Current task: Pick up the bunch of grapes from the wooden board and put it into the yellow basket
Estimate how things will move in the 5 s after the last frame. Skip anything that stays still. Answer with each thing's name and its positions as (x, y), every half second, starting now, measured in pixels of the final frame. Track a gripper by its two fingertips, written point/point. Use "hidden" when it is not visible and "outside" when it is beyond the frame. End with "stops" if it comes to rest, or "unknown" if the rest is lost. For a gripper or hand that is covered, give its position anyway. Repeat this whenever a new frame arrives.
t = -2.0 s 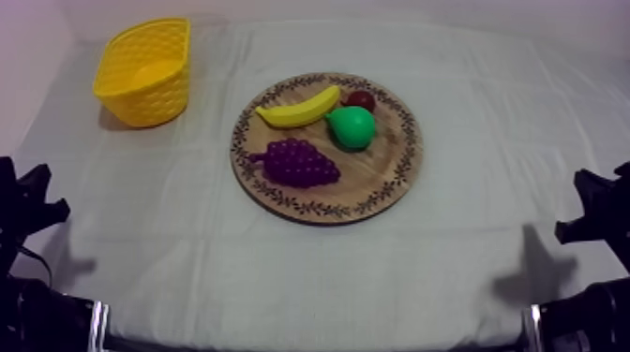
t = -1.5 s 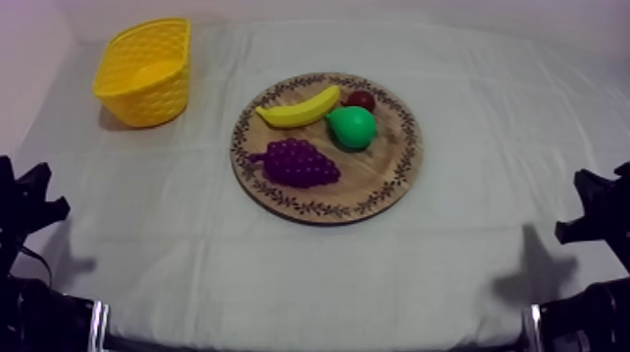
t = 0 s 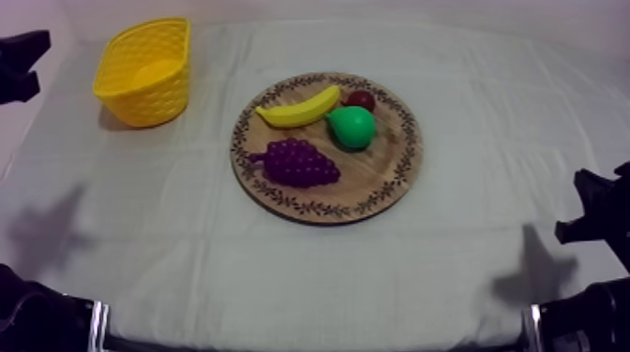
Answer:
robot's left gripper: (48, 53)/(48, 53) (87, 11)/(87, 11) outside outside outside (259, 28)/(259, 28) (251, 73)/(251, 75) (240, 73)/(243, 126) (235, 90)/(240, 163) (244, 107)/(248, 179) (260, 125)/(264, 193)

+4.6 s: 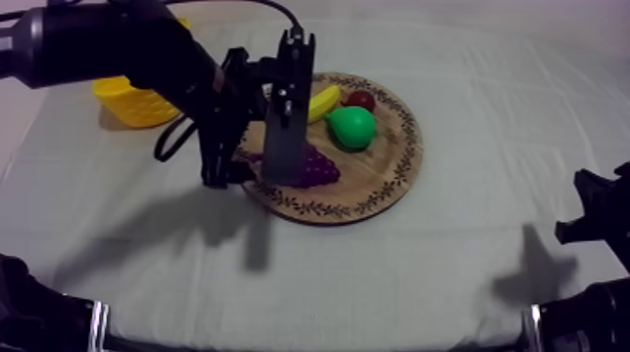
purple bunch of grapes: (297, 163) (297, 163) (297, 163) (297, 163) (297, 163) (297, 162) (294, 156) (289, 148) (275, 133) (208, 97) (107, 81)
robot's left gripper: (248, 111)/(251, 182) (263, 127)/(266, 194) (275, 133)/(281, 196) (282, 136)/(290, 194) (283, 136)/(293, 191) (283, 137)/(293, 188) (282, 141)/(291, 181) (279, 139)/(289, 180) (264, 126)/(278, 173) (179, 89)/(205, 129) (78, 97)/(113, 119)

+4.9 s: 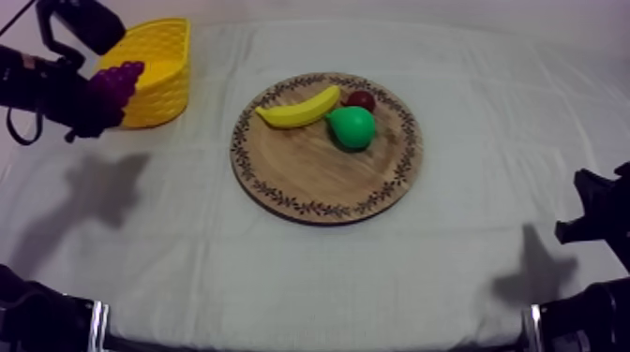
purple bunch of grapes: (109, 92) (97, 37) (97, 4) (116, 33) (135, 63) (145, 81) stops
robot's left gripper: (87, 100)/(120, 124) (74, 58)/(111, 69) (81, 13)/(119, 12) (114, 44)/(148, 45) (122, 65)/(156, 66) (116, 58)/(163, 60) (110, 52)/(147, 54) (82, 104)/(86, 104) (68, 185)/(68, 185) (57, 188)/(57, 188) (48, 180)/(48, 180)

